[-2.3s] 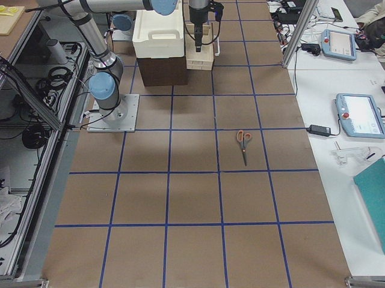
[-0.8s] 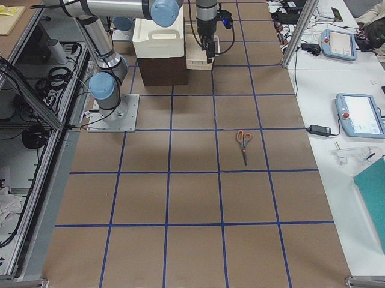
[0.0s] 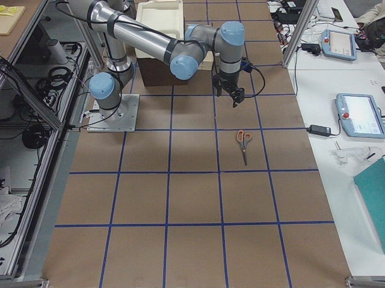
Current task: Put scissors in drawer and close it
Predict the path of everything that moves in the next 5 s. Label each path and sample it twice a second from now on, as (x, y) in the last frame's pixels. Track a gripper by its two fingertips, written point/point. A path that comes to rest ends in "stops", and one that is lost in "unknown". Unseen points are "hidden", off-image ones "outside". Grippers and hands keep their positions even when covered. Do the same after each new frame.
robot's right gripper: (220, 96)/(234, 106) (228, 112)/(246, 119) (227, 126)/(246, 130) (229, 136)/(247, 137) (232, 143)/(250, 144) (234, 146)/(251, 147) (234, 147)/(250, 148) (234, 148)/(249, 148) (233, 148)/(248, 148) (234, 148)/(244, 149) (237, 148)/(243, 148)

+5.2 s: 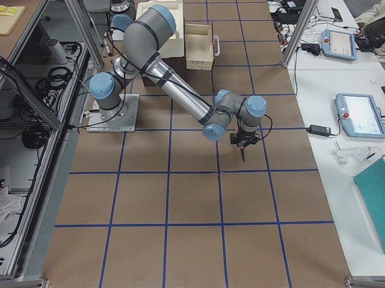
orange-handled scissors: (242, 141) (243, 131) (240, 101) (230, 71) (220, 51) (211, 43) (203, 37) (199, 38) (197, 45) stops
robot's right gripper: (238, 147)/(244, 147) (240, 138)/(246, 138) (236, 106)/(243, 107) (225, 72)/(232, 72) (216, 54)/(222, 54) (207, 45)/(213, 45) (199, 43)/(204, 44) (194, 43)/(200, 44) (194, 42)/(201, 43) (194, 38)/(209, 41) (206, 41)/(220, 49)

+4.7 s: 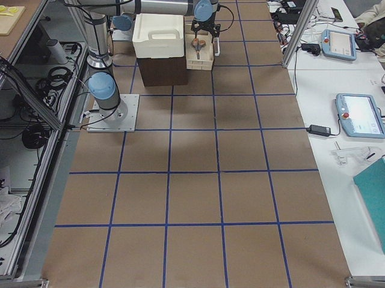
robot's left gripper: outside outside (219, 10)/(222, 18) (224, 20)/(229, 28) (227, 29)/(231, 38) (226, 38)/(229, 47) (227, 42)/(229, 51) (224, 44)/(226, 54) (221, 46)/(223, 56) (217, 44)/(219, 54) (213, 41)/(214, 49)
robot's right gripper: (197, 38)/(212, 42) (210, 42)/(222, 52) (219, 47)/(222, 60) (217, 50)/(217, 62) (214, 42)/(214, 54) (211, 40)/(212, 52) stops

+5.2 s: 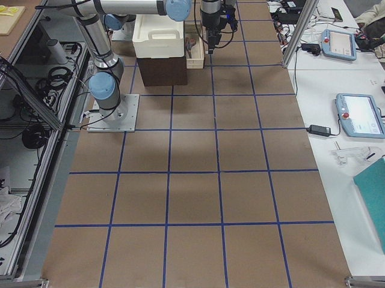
wooden drawer with white handle: (190, 46) (189, 46) (188, 46) (182, 46) (175, 46) stops
robot's left gripper: (210, 40)/(212, 48) (211, 39)/(213, 48) (214, 39)/(215, 48) (202, 37)/(203, 47) (191, 33)/(191, 43) (195, 26)/(197, 35) (196, 2)/(197, 10) outside outside stops

